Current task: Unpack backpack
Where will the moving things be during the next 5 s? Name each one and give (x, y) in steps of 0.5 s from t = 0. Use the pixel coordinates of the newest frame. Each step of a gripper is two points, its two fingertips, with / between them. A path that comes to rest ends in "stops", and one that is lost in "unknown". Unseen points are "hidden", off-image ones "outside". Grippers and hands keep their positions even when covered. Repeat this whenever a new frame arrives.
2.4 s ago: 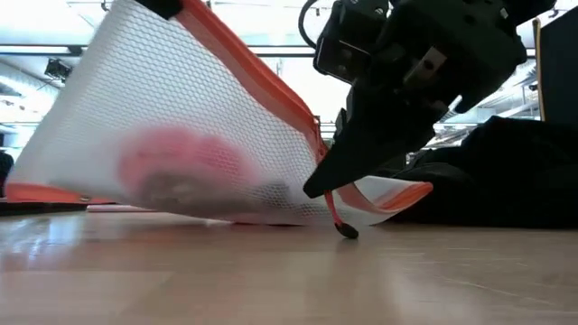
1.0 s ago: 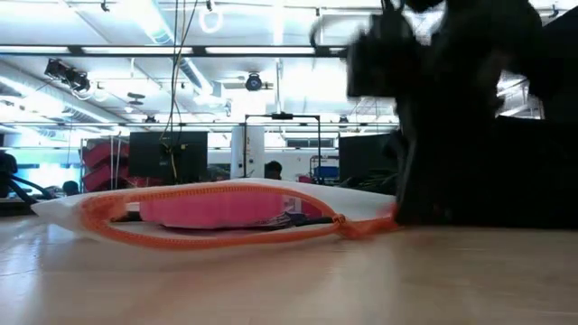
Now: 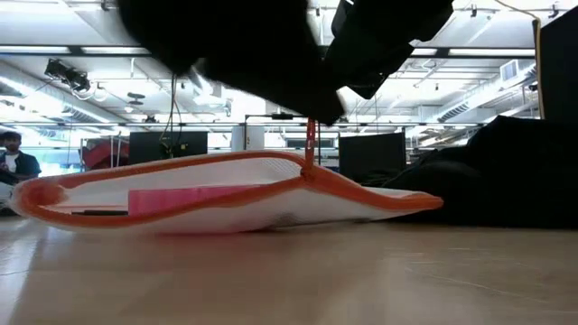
white mesh pouch with orange zipper: (226, 193) (217, 191) (205, 183) (185, 146) (178, 143) (173, 142) (176, 148) (174, 146) (167, 137) (171, 131) (172, 138)
black pen: (203, 216) (208, 216) (224, 217) (253, 209) (248, 208) (244, 210) (244, 218) (243, 217) (239, 213) (243, 211) (245, 219)
dark plastic-wrapped packet: (239, 223) (239, 223) (231, 221) (217, 212) (204, 210) (194, 210) (193, 218) (190, 216) (188, 209) (194, 206) (198, 218)
robot's left gripper: (310, 92)/(336, 108) (331, 112)/(331, 113) (272, 87)/(272, 87) (289, 12)/(289, 12) (202, 18)/(202, 18) outside outside (152, 2)/(152, 2) outside outside outside
robot's right gripper: (326, 81)/(326, 81) (335, 72)/(335, 72) (393, 116)/(360, 115) (299, 154)/(293, 129) (305, 139)/(305, 139) (359, 159)/(359, 159) (365, 149)/(357, 143) outside/(237, 21) outside outside outside

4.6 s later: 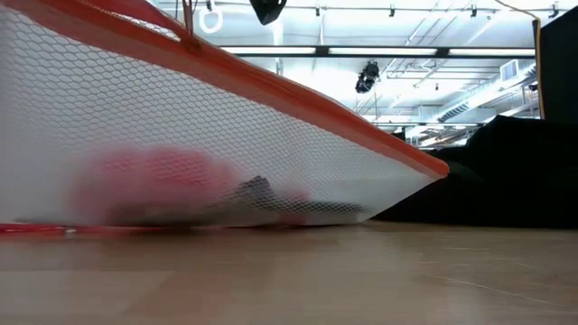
white mesh pouch with orange zipper: (172, 131) (172, 140) (172, 139) (172, 137) (174, 142) (176, 148) (176, 151) (178, 145) (180, 140) (173, 132) (154, 133)
black pen: (244, 211) (246, 221) (246, 221) (246, 221) (246, 220) (244, 219) (240, 219) (243, 217) (247, 214) (244, 211) (215, 212)
dark plastic-wrapped packet: (194, 206) (199, 221) (199, 221) (199, 221) (195, 218) (187, 216) (173, 216) (178, 210) (182, 204) (178, 197) (134, 195)
robot's left gripper: outside outside outside (32, 61)/outside (117, 103)/(113, 105) (35, 86)/(35, 86) (32, 87)/(32, 87) (107, 19)/(107, 19) (128, 29)/(128, 29) outside outside
robot's right gripper: outside outside outside outside outside (370, 102)/(370, 102) (403, 113)/(403, 113) (304, 107)/(308, 119) (224, 83)/(240, 121) (238, 124)/(239, 126) (376, 198)/(376, 198)

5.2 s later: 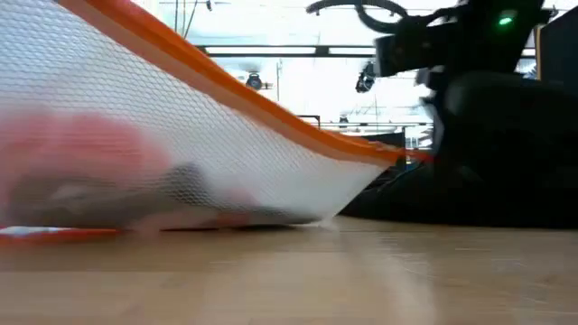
white mesh pouch with orange zipper: (144, 135) (154, 176) (176, 182) (199, 188) (230, 179) (262, 173) (258, 177) (254, 181) (254, 178) (255, 176) (250, 176)
black pen: (199, 215) hidden hidden (233, 227) (271, 220) (303, 212) (303, 213) (303, 213) (295, 212) (291, 212) (286, 212)
dark plastic-wrapped packet: (108, 197) hidden hidden (149, 222) (185, 218) (235, 214) (237, 214) (239, 214) (236, 213) stops
robot's left gripper: outside outside outside (107, 158)/(107, 158) (180, 163)/(180, 163) (231, 133)/(231, 133) (237, 128)/(237, 128) (235, 136)/(235, 136) stops
robot's right gripper: (438, 178)/(438, 178) (490, 186)/(480, 180) (457, 208)/(431, 187) (396, 187)/(385, 172) (322, 87)/(321, 96) (328, 22)/(318, 36) (308, 107)/(304, 109) (291, 174)/(291, 168) (296, 176)/(297, 165) (300, 173)/(292, 168) (282, 189)/(280, 182)

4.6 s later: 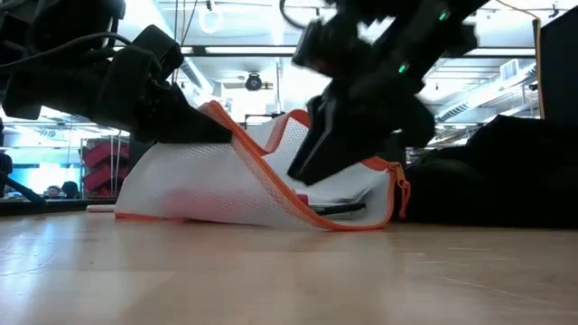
white mesh pouch with orange zipper: (255, 176) (248, 176) (246, 177) (245, 177) (242, 176) (237, 174) (235, 176) (232, 178) (240, 176) (242, 175) (233, 179)
black pen: (291, 212) (284, 212) (283, 212) (284, 211) (279, 210) (266, 209) (266, 210) (270, 211) (285, 212) (290, 212) (298, 211)
dark plastic-wrapped packet: (235, 212) (234, 212) (233, 212) (232, 212) (228, 212) (221, 212) (221, 212) (224, 212) (233, 212) (233, 212) (228, 212)
robot's right gripper: (297, 185)/(291, 179) (283, 191)/(282, 183) (287, 196)/(284, 185) (284, 179)/(278, 169) (285, 180)/(280, 171) (286, 168)/(278, 159) (295, 209)/(287, 199) (299, 229)/(295, 225) (325, 206)/(324, 206) (321, 181)/(320, 180) (330, 234)/(323, 227)

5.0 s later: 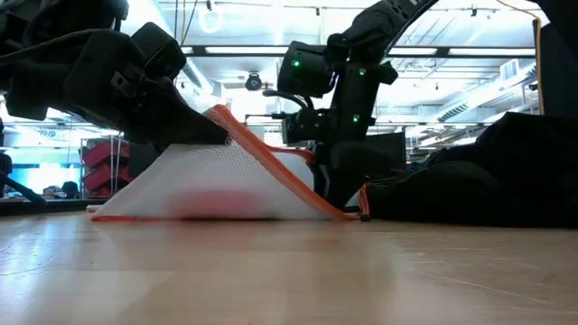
white mesh pouch with orange zipper: (233, 179) (232, 179) (234, 181) (230, 187) (223, 182) (213, 175) (205, 176) (194, 180) (194, 180) (201, 177) (200, 178)
black pen: (298, 211) (310, 203) (352, 168) (405, 185) (394, 226) (378, 223) (376, 223) (386, 224) (404, 228) (422, 231) (436, 234)
dark plastic-wrapped packet: (228, 212) (225, 212) (219, 211) (212, 215) (216, 211) (220, 209) (216, 212) (209, 213) (226, 214) (252, 215) (256, 216)
robot's left gripper: (230, 138)/(230, 138) (228, 142)/(228, 142) (208, 156)/(208, 156) (190, 173)/(190, 173) (196, 150)/(196, 150) (194, 134)/(194, 134) (206, 128)/(206, 128) (205, 128)/(205, 128) (204, 130)/(204, 130) (199, 134)/(199, 134) (198, 137)/(198, 137)
robot's right gripper: (330, 234)/(323, 227) (327, 222)/(326, 222) (322, 168)/(322, 168) (431, 179)/(430, 179) (388, 165)/(370, 164) (281, 174)/(284, 177) (241, 151)/(248, 158) (225, 231)/(237, 226) (252, 248)/(253, 247) (297, 181)/(297, 181) (301, 208)/(302, 207)

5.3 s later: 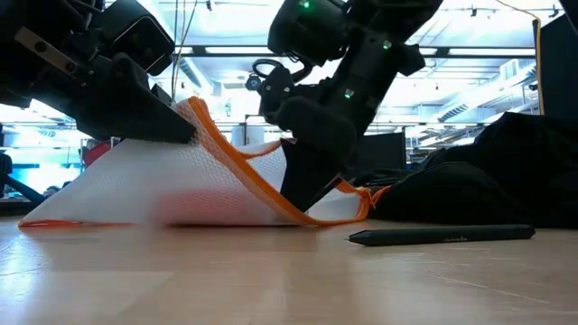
white mesh pouch with orange zipper: (199, 179) (191, 181) (183, 183) (182, 184) (211, 177) (239, 170) (239, 174) (239, 179) (237, 179) (234, 179) (230, 179)
dark plastic-wrapped packet: (253, 216) (245, 216) (237, 216) (234, 211) (255, 185) (275, 158) (279, 206) (281, 218) (285, 213) (289, 207) (294, 200)
robot's left gripper: (198, 138)/(198, 138) (197, 139)/(197, 139) (197, 138)/(197, 138) (194, 143)/(194, 143) (193, 146)/(193, 146) stops
robot's right gripper: (279, 225)/(288, 222) (276, 208)/(285, 205) (273, 222)/(283, 214) (271, 255)/(275, 250) (282, 201)/(282, 201) (302, 179)/(302, 179) (297, 176)/(294, 172) (291, 188)/(287, 184) (280, 214)/(281, 209) (264, 239)/(266, 235) (282, 203)/(282, 203)

